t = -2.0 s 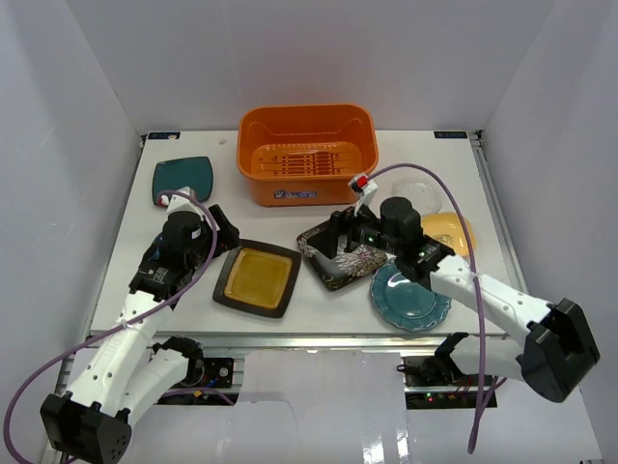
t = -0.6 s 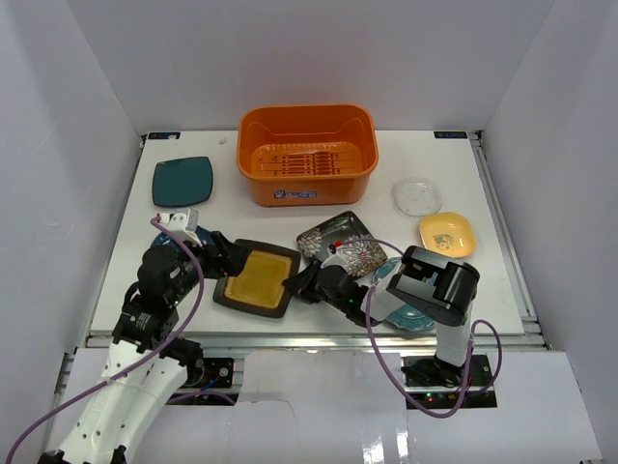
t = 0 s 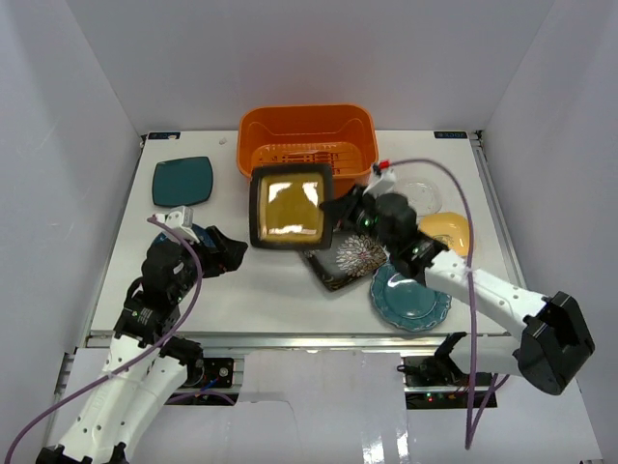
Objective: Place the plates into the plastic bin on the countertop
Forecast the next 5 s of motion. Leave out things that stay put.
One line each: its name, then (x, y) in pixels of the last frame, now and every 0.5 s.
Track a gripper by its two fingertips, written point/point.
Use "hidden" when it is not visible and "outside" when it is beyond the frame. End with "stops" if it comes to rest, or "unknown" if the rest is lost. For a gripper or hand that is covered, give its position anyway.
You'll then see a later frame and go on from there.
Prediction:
black-rimmed mustard square plate: (292, 206) (303, 150) (308, 139) (307, 158) (302, 171) (302, 171) (302, 171) (302, 171) (302, 171) hidden hidden
black floral square plate: (342, 250) (342, 250) (342, 250) (342, 250) (341, 250) (331, 248) (304, 216) (311, 139) (310, 157) (307, 165) (302, 168)
robot's left gripper: (220, 248)/(246, 244) (252, 275)/(267, 266) (280, 288)/(299, 279) (298, 276)/(319, 265) (309, 260)/(323, 252) (301, 259)/(301, 259) (267, 219)/(267, 219) (273, 120)/(273, 120) (285, 151)/(285, 151) (277, 150)/(300, 140) (291, 151)/(312, 150)
robot's right gripper: (321, 203)/(322, 203) (333, 82)/(334, 82) (331, 131)/(332, 131) (324, 154)/(333, 156) (315, 145)/(339, 148) (319, 159)/(343, 157) (360, 215)/(373, 214) (372, 240)/(373, 240) (370, 251)/(372, 251) (367, 256)/(370, 256) (376, 237)/(381, 236)

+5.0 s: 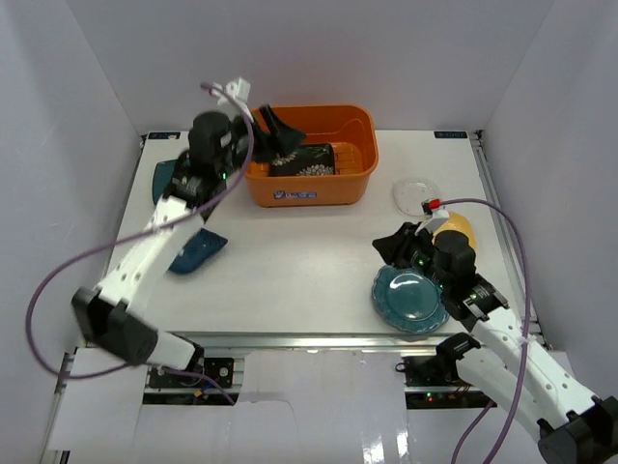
round teal scalloped plate: (411, 295) (411, 295) (411, 295) (411, 295) (359, 299) (314, 205) (307, 134) (305, 158) (301, 165) stops
robot's left gripper: (285, 139)/(306, 136) (338, 294)/(358, 296) (369, 295)/(385, 294) (378, 290)/(378, 290) (330, 294)/(330, 294) (280, 217)/(280, 217) (281, 143)/(281, 143) (276, 164)/(286, 157) (259, 138)/(283, 128) (201, 157)/(231, 147) (178, 226)/(210, 217)
robot's right gripper: (374, 240)/(379, 240) (400, 210)/(408, 209) (387, 231)/(394, 230) (382, 235)/(390, 233) (366, 240)/(388, 236) (382, 229)/(391, 227) (377, 243)/(377, 243) (369, 248)/(369, 248) (334, 263)/(347, 260) (246, 257)/(266, 255) (208, 242)/(227, 245)

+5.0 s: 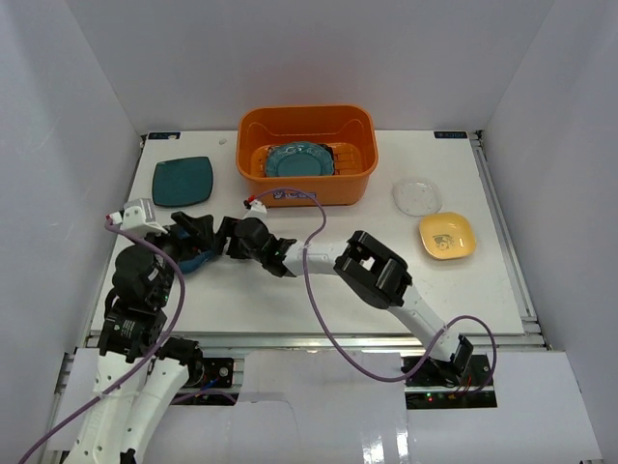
blue leaf-shaped plate: (185, 247) (191, 255) (244, 250) (303, 123) (313, 154) (305, 159) stops
dark teal square plate: (182, 182) (182, 182) (182, 182) (182, 182) (182, 182) (182, 182) (182, 182) (185, 181) (187, 183) (177, 158) (229, 110)
robot's left gripper: (178, 223)/(210, 215) (177, 233)/(208, 224) (173, 219)/(205, 206) (191, 206)/(216, 189) (165, 225)/(178, 200) (161, 224)/(171, 200) (158, 208)/(165, 191) (165, 200)/(165, 198) (166, 198)/(166, 198) (154, 180)/(154, 180) (178, 125)/(178, 125)
robot's right gripper: (210, 243)/(229, 246) (223, 245)/(224, 246) (276, 226)/(278, 226) (342, 111)/(344, 112) (342, 144)/(344, 145) (329, 136)/(347, 147) (324, 125)/(341, 131) (332, 153)/(348, 156) (346, 189)/(363, 190) (390, 188)/(408, 197) (434, 207)/(448, 219)

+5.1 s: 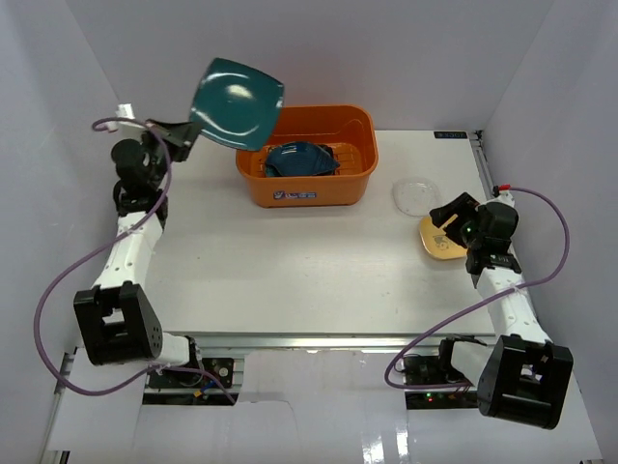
dark teal square plate: (237, 104) (304, 133) (308, 141) (310, 148) stops
small yellow dish: (447, 236) (447, 236) (447, 236) (448, 237) (447, 234) (393, 170) (299, 144) (295, 153) stops
robot's left gripper: (201, 121)/(201, 121) (272, 135)/(272, 135) (278, 144)/(278, 144) (276, 145)/(292, 132) (263, 130)/(284, 119) (240, 124)/(266, 117) (234, 222)/(261, 222) (229, 230)/(257, 232) stops
robot's right gripper: (432, 211)/(448, 223) (416, 234)/(441, 246) (412, 238)/(438, 246) (423, 243)/(430, 245) (432, 235)/(432, 235) (372, 161)/(372, 161) (287, 151)/(289, 150) (292, 144)/(316, 130) (440, 207)/(459, 218) (435, 208)/(444, 220) (438, 206)/(438, 206)

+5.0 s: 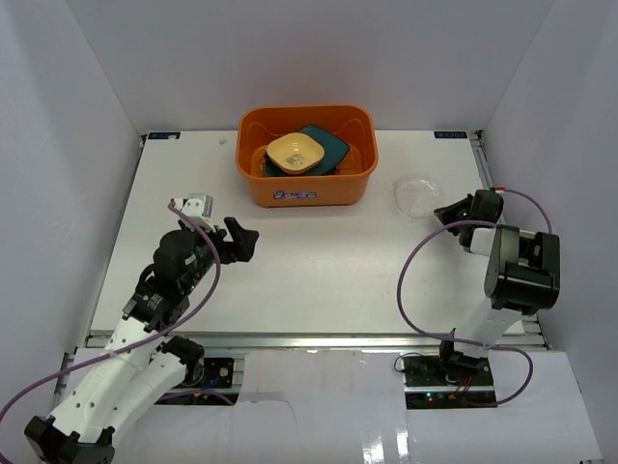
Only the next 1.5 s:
clear glass plate: (418, 195) (353, 109) (299, 133) (301, 136)
robot's right gripper: (437, 210)/(437, 210) (388, 114)/(388, 114) (315, 126)/(331, 133) (343, 141)/(368, 146)

